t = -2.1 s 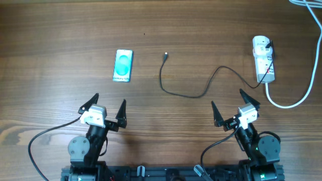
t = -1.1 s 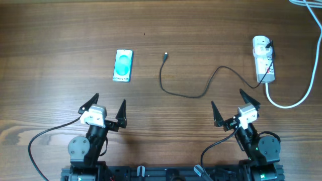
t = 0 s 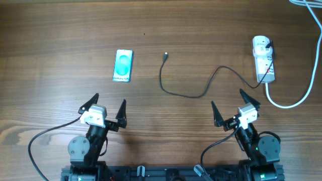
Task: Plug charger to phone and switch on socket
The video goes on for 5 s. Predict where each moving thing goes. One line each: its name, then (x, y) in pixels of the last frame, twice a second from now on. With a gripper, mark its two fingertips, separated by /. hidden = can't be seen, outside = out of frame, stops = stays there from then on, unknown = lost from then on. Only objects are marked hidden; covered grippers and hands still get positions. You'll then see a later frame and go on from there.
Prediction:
robot's left gripper: (98, 94)/(124, 100) (98, 94)/(124, 100) (98, 94)/(124, 100) (98, 94)/(124, 100) (98, 92)/(125, 99) (99, 73)/(125, 79) (104, 57)/(127, 59) (109, 65)/(132, 66) (110, 52)/(133, 54) (114, 61)/(136, 64) (115, 60)/(136, 62)

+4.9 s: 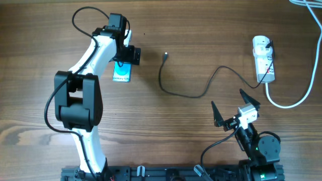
blue-screen smartphone: (123, 65) (123, 65) (123, 65) (125, 65) (129, 61) (133, 57) (138, 53) (151, 51) (156, 50) (157, 48) (152, 43)
robot's left gripper: (116, 59)/(137, 61) (115, 64)/(136, 66) (116, 65)/(136, 67) (118, 65)/(135, 66) (119, 65)/(134, 66) (120, 58)/(136, 55) (133, 55)/(148, 48) (146, 56)/(159, 46) (151, 55)/(162, 44) (152, 53)/(163, 42) (149, 49)/(155, 34)
robot's right gripper: (213, 101)/(239, 90) (213, 101)/(239, 90) (213, 101)/(239, 90) (213, 101)/(239, 90) (213, 101)/(239, 90) (213, 101)/(239, 90) (213, 101)/(239, 90) (209, 104)/(234, 90) (210, 99)/(233, 85) (202, 83)/(223, 78) (200, 83)/(220, 83)

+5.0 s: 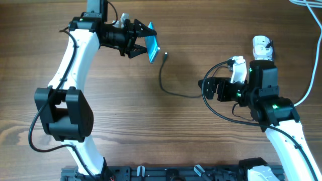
blue-screen smartphone: (152, 43) (154, 41) (154, 41) (154, 41) (156, 41) (155, 42) (153, 44) (152, 49) (155, 53) (157, 54) (158, 54)
robot's left gripper: (149, 49)/(155, 34) (152, 48)/(155, 31) (153, 48)/(156, 30) (153, 48)/(156, 30) (153, 48)/(156, 31) (154, 46)/(157, 29) (151, 48)/(156, 32) (147, 57)/(156, 43) (153, 60)/(163, 47) stops
robot's right gripper: (200, 83)/(220, 83) (200, 83)/(220, 83) (200, 83)/(220, 83) (200, 83)/(220, 83) (200, 80)/(219, 82) (200, 76)/(219, 78) (182, 65)/(199, 64) (160, 64)/(176, 66) (159, 60)/(168, 63) (159, 58)/(165, 60) (161, 58)/(161, 58)

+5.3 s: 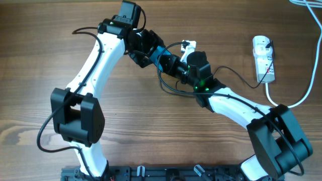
blue-screen smartphone: (158, 54) (162, 54) (177, 51) (183, 47) (181, 42) (178, 38) stops
robot's left gripper: (153, 62)/(165, 47) (149, 63)/(164, 43) (136, 50)/(147, 32) (139, 52)/(149, 35) (147, 51)/(153, 33) (148, 41)/(153, 24) (158, 38)/(165, 22) (172, 35)/(178, 25) (175, 33)/(179, 28) (176, 31)/(177, 30) (176, 31)/(177, 30)
robot's right gripper: (159, 57)/(160, 57) (160, 58)/(161, 58) (180, 52)/(180, 52) (211, 56)/(211, 56) (202, 48)/(202, 48) (178, 42)/(178, 43) stops

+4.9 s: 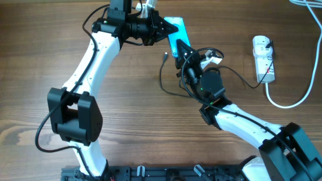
blue-screen smartphone: (177, 37) (171, 37) (143, 55) (122, 58) (109, 53) stops
robot's left gripper: (177, 31)/(177, 30) (170, 31)/(170, 31) (142, 49)/(142, 49) (122, 50)/(122, 50) (106, 45)/(106, 44) (107, 45)/(107, 44) stops
robot's right gripper: (178, 41)/(178, 42) (181, 37)/(174, 54) (171, 61)/(183, 73) (178, 85)/(194, 93) (175, 50)/(192, 51) (159, 50)/(180, 50) (162, 54)/(171, 55) (161, 56)/(168, 56) (164, 55)/(164, 55) (170, 61)/(170, 61) (174, 66)/(178, 65)

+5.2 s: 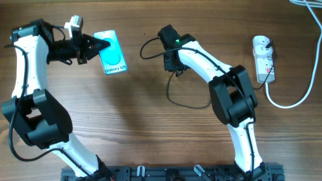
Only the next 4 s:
blue-screen smartphone: (111, 52) (111, 52) (111, 52) (111, 52) (116, 53) (122, 55) (132, 52) (132, 47) (139, 49)
black charger cable: (215, 82) (215, 82) (216, 83) (214, 84) (211, 86) (209, 89) (206, 94) (202, 94) (202, 93)
robot's left gripper: (109, 44)/(109, 44) (109, 44)/(109, 44) (109, 44)/(109, 44) (109, 44)/(109, 44) (109, 44)/(109, 44) (122, 47)/(122, 46) (131, 43)/(131, 43) (132, 38)/(131, 38) (138, 40)/(138, 40)
robot's right gripper: (174, 68)/(179, 67) (171, 68)/(173, 68) (175, 70)/(175, 70) (167, 72)/(168, 72) (155, 62)/(155, 62) (158, 77)/(159, 77) (152, 90)/(152, 90) (145, 90)/(145, 89) (145, 85)/(145, 85)

